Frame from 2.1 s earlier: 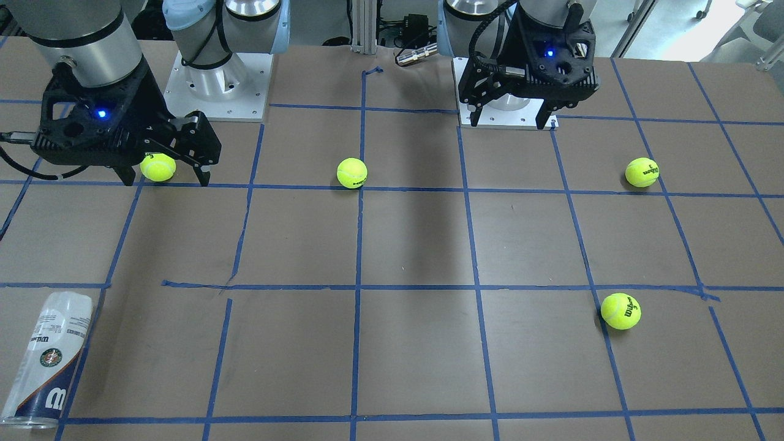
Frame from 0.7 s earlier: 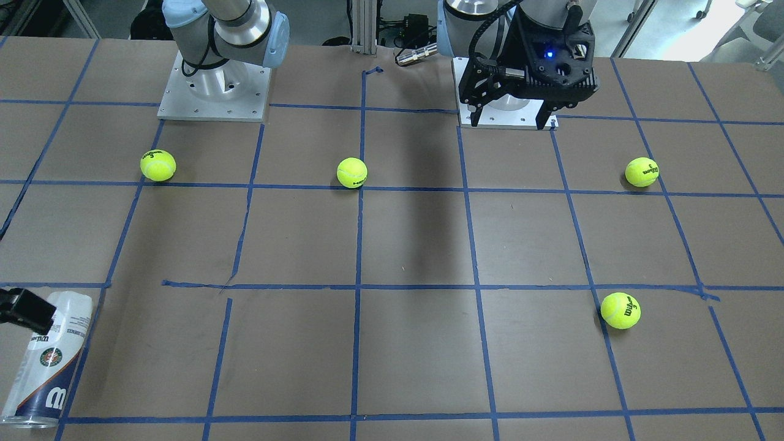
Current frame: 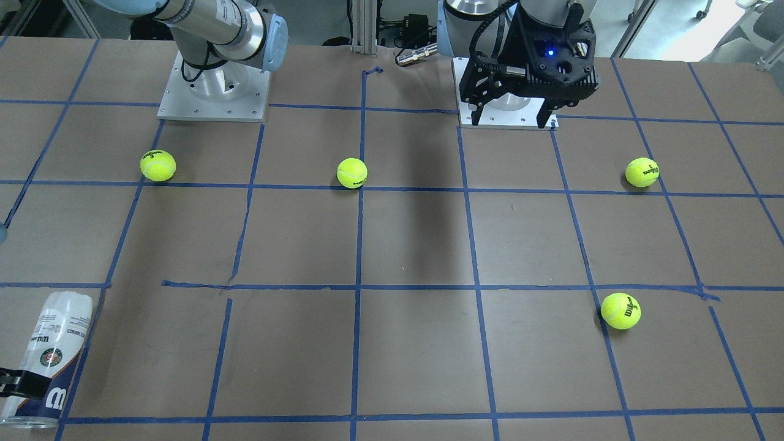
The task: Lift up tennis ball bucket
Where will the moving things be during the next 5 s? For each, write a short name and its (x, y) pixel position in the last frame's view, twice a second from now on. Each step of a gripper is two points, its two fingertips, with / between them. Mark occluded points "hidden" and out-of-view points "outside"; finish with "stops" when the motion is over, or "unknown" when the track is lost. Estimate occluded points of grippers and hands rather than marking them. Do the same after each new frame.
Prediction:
clear Wilson tennis ball can: (49, 358) (49, 358) (49, 358) (49, 358) (77, 356) (116, 352) (156, 349) (211, 346) (268, 342) (305, 322) (342, 303)
robot's right gripper: (40, 395)/outside (59, 404)/(2, 400) (67, 414)/(12, 410) (70, 412)/(18, 409) (67, 412)/(30, 412) (95, 410)/(56, 419) (186, 389)/(148, 408) (255, 365)/(227, 394) (327, 342)/(312, 374) (390, 309)/(385, 339) (408, 286)/(408, 315)

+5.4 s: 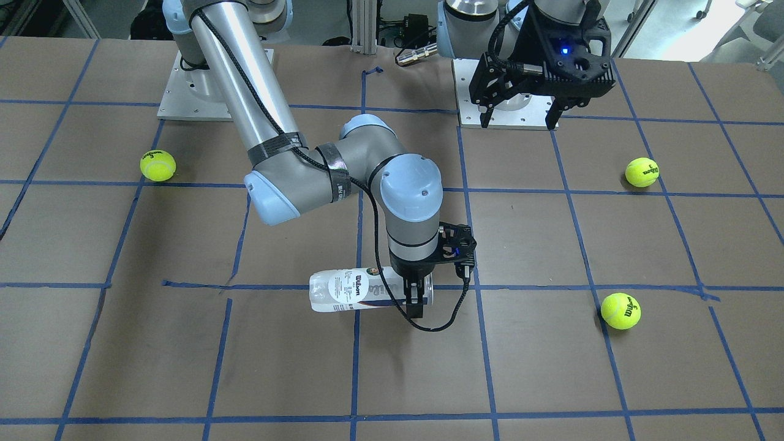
clear Wilson tennis ball can: (370, 289) (382, 285) (395, 282) (408, 278) stops
robot's left gripper: (545, 126)/(485, 125) (546, 126)/(486, 125) (547, 126)/(487, 125) (547, 126)/(487, 125) (546, 127)/(487, 126) (537, 146)/(481, 136) (532, 191)/(484, 178) (495, 264)/(459, 252) (490, 293)/(463, 282) (471, 285)/(450, 275) (457, 281)/(441, 273)
robot's right gripper: (414, 278)/(415, 305) (429, 273)/(430, 300) (443, 260)/(442, 292) (444, 256)/(443, 297) (432, 267)/(427, 310) (368, 278)/(348, 326) (296, 252)/(256, 299) (252, 198)/(190, 233) (199, 160)/(125, 176) (194, 146)/(119, 155) (192, 154)/(119, 161)

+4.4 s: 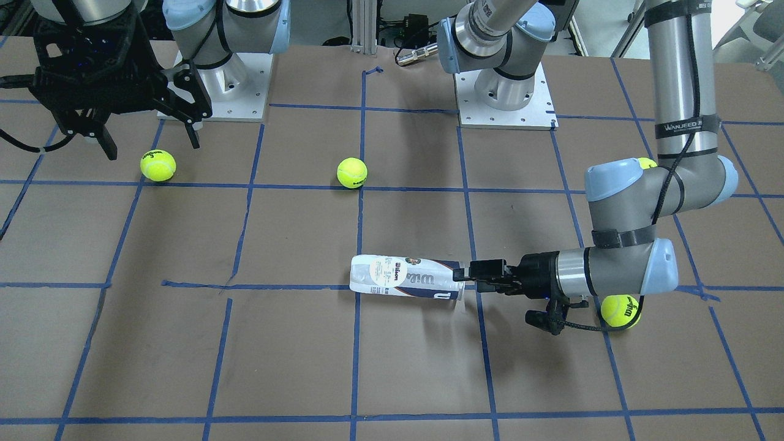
clear Wilson tennis ball can: (408, 278) (407, 278) (405, 277) (404, 277) (383, 268) (378, 270) (407, 294) (436, 318) (450, 330) (452, 334) (454, 337)
robot's left gripper: (476, 286)/(454, 276) (460, 282)/(442, 273) (451, 279)/(438, 272) (440, 276)/(439, 275) (416, 264)/(416, 264) (395, 256)/(395, 256) (401, 285)/(401, 285) (421, 289)/(421, 289) (426, 314)/(426, 314) (432, 316)/(418, 311) (455, 292)/(399, 273)

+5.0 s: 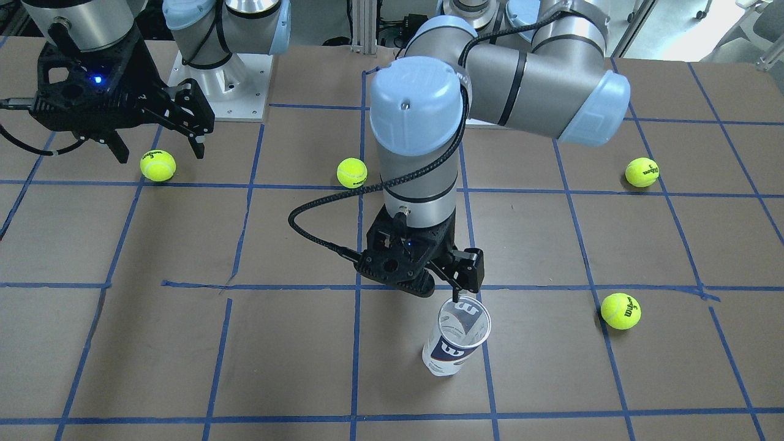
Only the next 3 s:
robot's left gripper: (454, 296)/(399, 278) (457, 233)/(395, 214) (477, 162)/(418, 147) (554, 140)/(491, 134) (587, 154)/(522, 154) (573, 158)/(510, 159) (570, 156)/(507, 156)

